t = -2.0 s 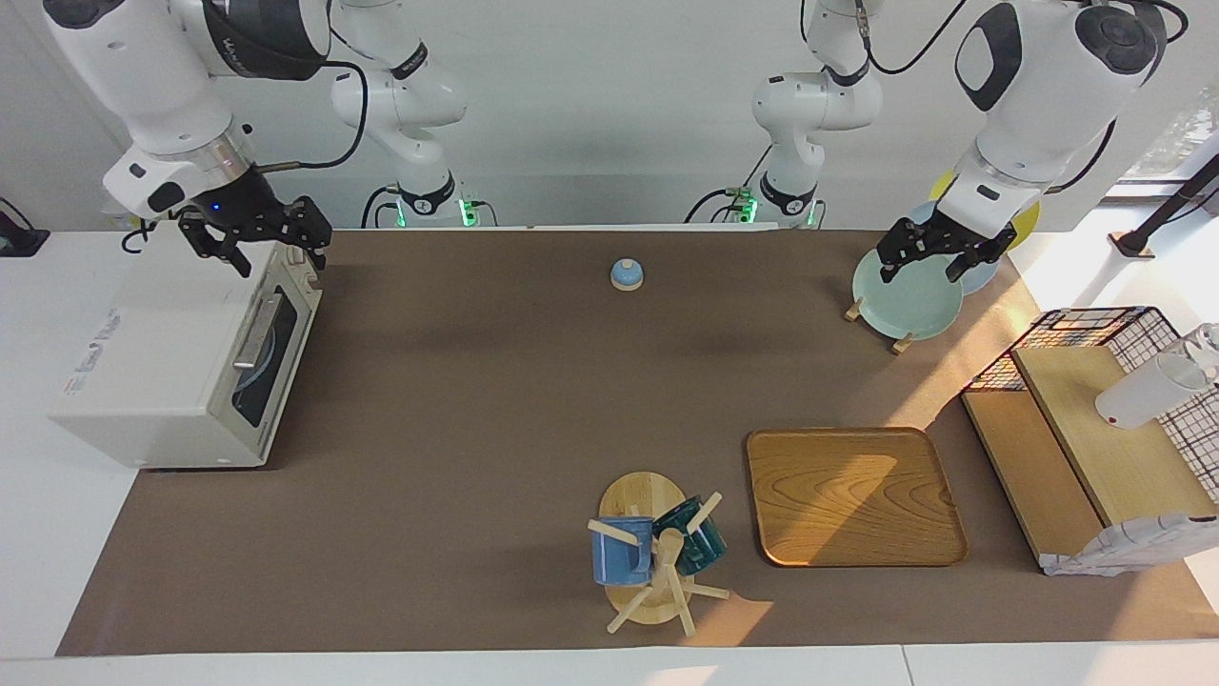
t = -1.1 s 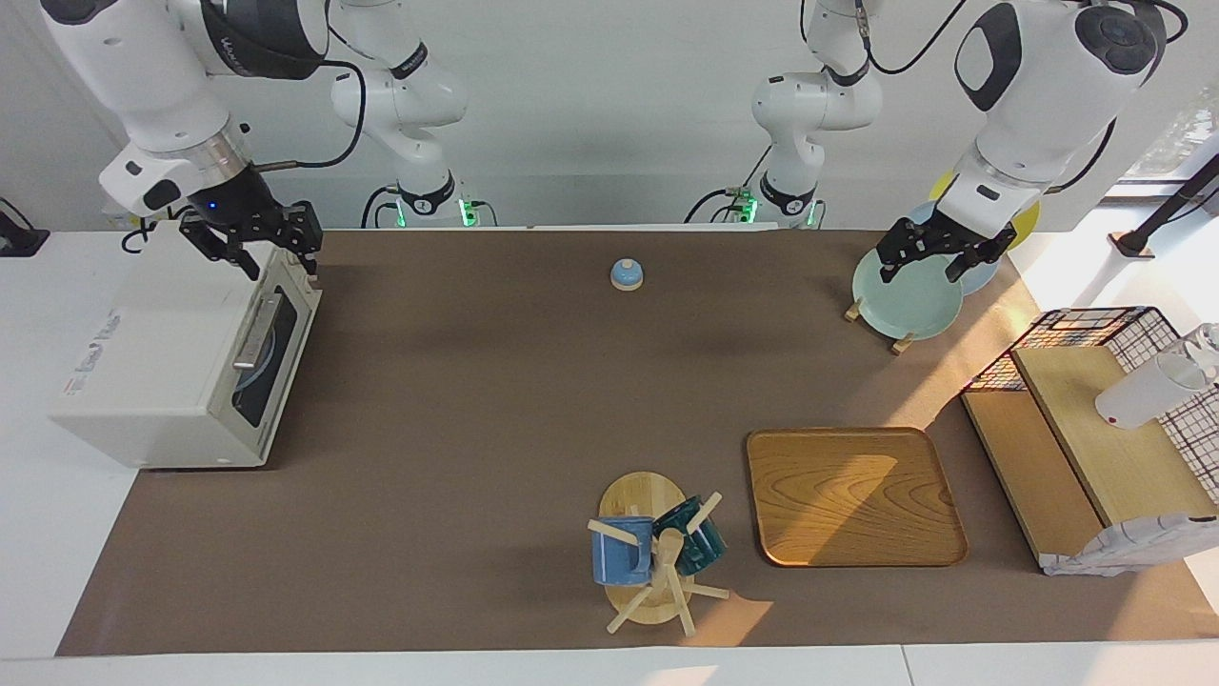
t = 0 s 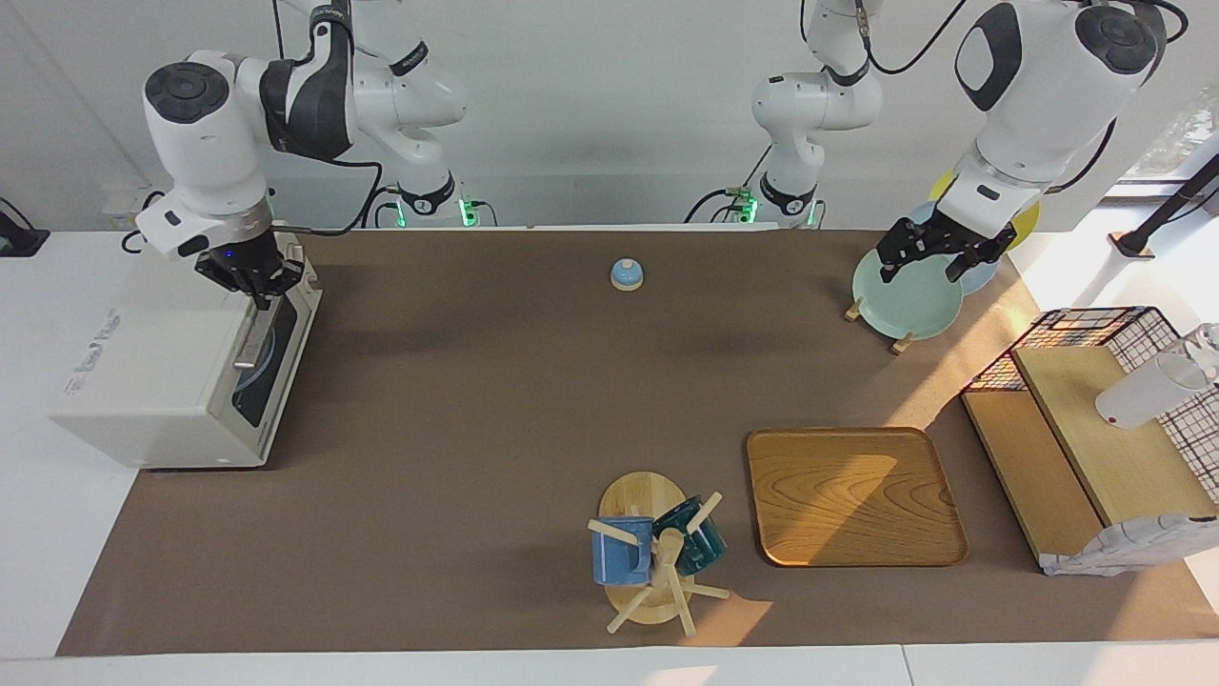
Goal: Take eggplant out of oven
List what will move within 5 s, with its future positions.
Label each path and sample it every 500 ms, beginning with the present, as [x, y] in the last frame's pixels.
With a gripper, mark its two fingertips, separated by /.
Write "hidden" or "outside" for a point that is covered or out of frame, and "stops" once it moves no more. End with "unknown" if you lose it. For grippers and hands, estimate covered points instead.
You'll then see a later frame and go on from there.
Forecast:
oven door with glass window: [272, 362] [272, 362] [274, 362] [300, 366] [323, 376] [331, 382] stops
light blue plate: [244, 356] [244, 356] [244, 356] [244, 356] [256, 354] [263, 355] stops
dark purple eggplant: hidden hidden hidden [234, 353] [252, 351] [263, 353] stops
robot's right gripper: [261, 307]/[262, 307] [254, 322]/[255, 322] [261, 325]/[261, 325] [326, 350]/[327, 350] [367, 382]/[368, 382] [383, 399]/[383, 399] [388, 399]/[388, 399] [366, 382]/[386, 383] [310, 342]/[348, 350] [321, 349]/[348, 353] [318, 353]/[344, 356]

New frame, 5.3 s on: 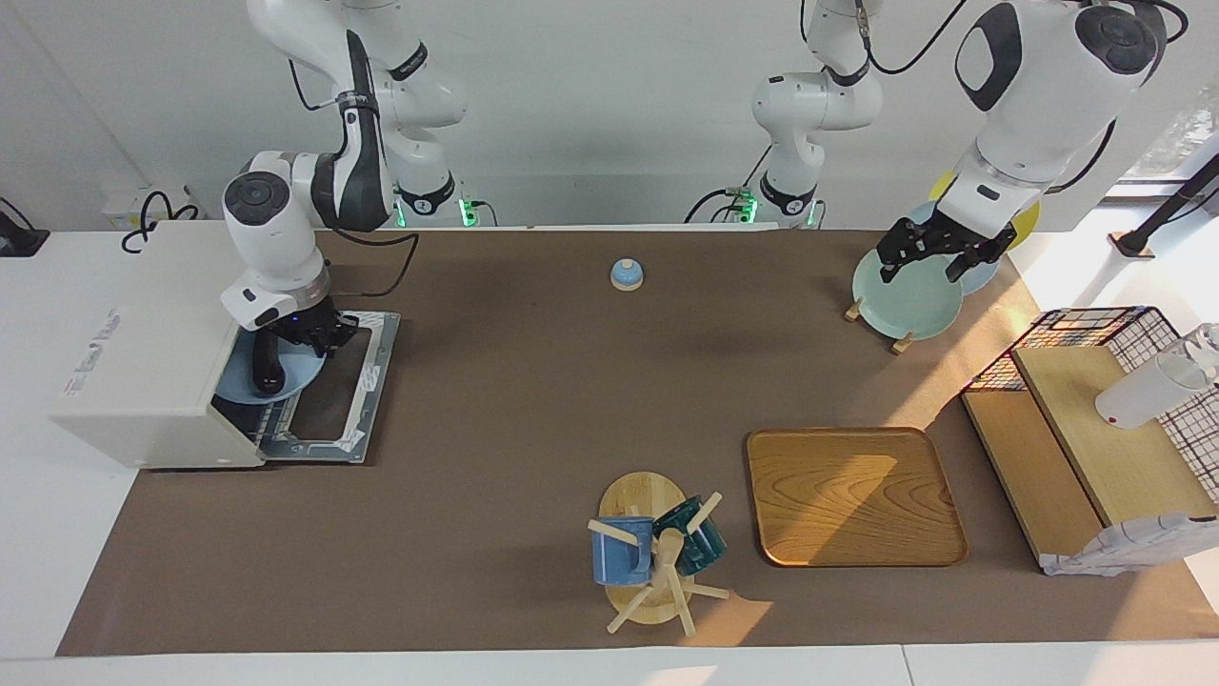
light blue plate: [269, 356] [298, 363] [384, 356] [533, 369] [617, 377] [631, 379] stops
dark purple eggplant: [267, 353] [292, 358] [365, 356] [511, 369] [595, 375] [611, 375] stops
robot's left gripper: [889, 279]/[950, 276] [889, 279]/[950, 276] [889, 279]/[950, 276] [889, 279]/[950, 276] [889, 279]/[950, 276] [889, 279]/[950, 276] [889, 279]/[950, 276] [872, 287]/[934, 287] [755, 325]/[815, 333] [634, 366]/[688, 378] [602, 377]/[651, 390]
robot's right gripper: [319, 355]/[330, 355] [345, 349]/[347, 349] [469, 340]/[471, 339] [611, 350]/[613, 350] [672, 370]/[674, 370] [679, 378]/[685, 377] [644, 354]/[669, 352] [497, 376]/[498, 376] [419, 379]/[419, 379] [393, 379]/[394, 379] [386, 378]/[386, 378]

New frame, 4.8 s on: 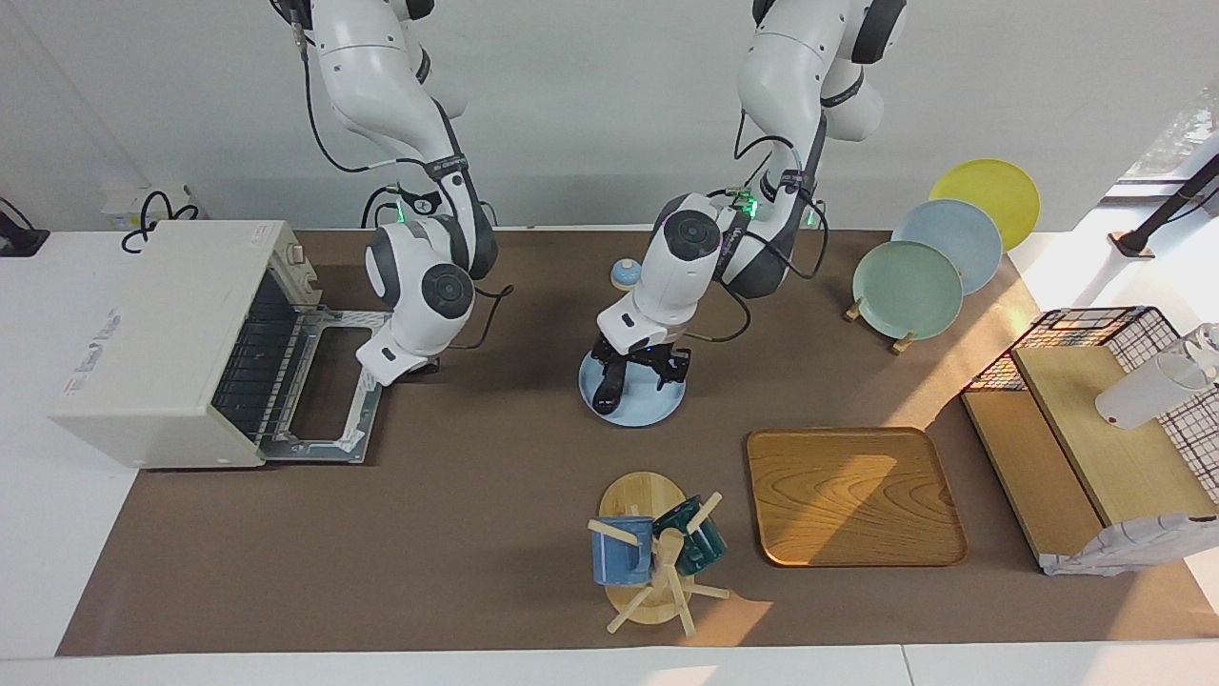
oven door with glass window: [333, 385] [326, 380] [273, 362] stops
dark purple eggplant: [613, 375] [613, 375] [613, 375] [618, 378] [672, 389] [738, 414] [851, 471] [845, 486] stops
robot's left gripper: [607, 377]/[657, 390] [597, 374]/[645, 386] [601, 376]/[641, 386] [612, 381]/[630, 386] [650, 388]/[669, 391] [801, 424]/[821, 424] [842, 477]/[862, 476] [836, 482]/[856, 482] [845, 467]/[899, 467] [897, 378]/[956, 376] [891, 306]/[951, 305]
robot's right gripper: [387, 379]/[388, 379] [364, 357]/[365, 357] [260, 319]/[269, 318] [264, 308]/[311, 304] [268, 291]/[335, 282] [274, 301]/[341, 296] [248, 300]/[317, 296] [227, 282]/[298, 280] [242, 285]/[313, 281] [253, 286]/[325, 281] [258, 285]/[330, 279]

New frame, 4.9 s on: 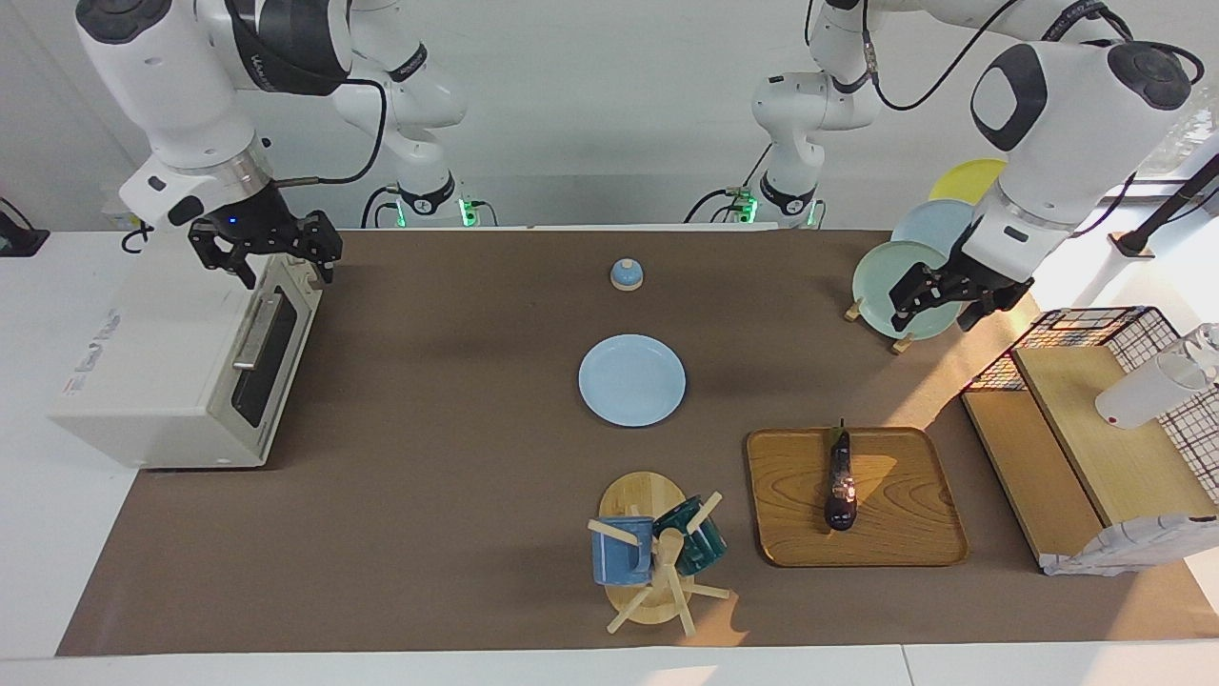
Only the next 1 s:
robot's left gripper: [898, 315]/[959, 313] [877, 292]/[934, 290] [881, 268]/[941, 266]

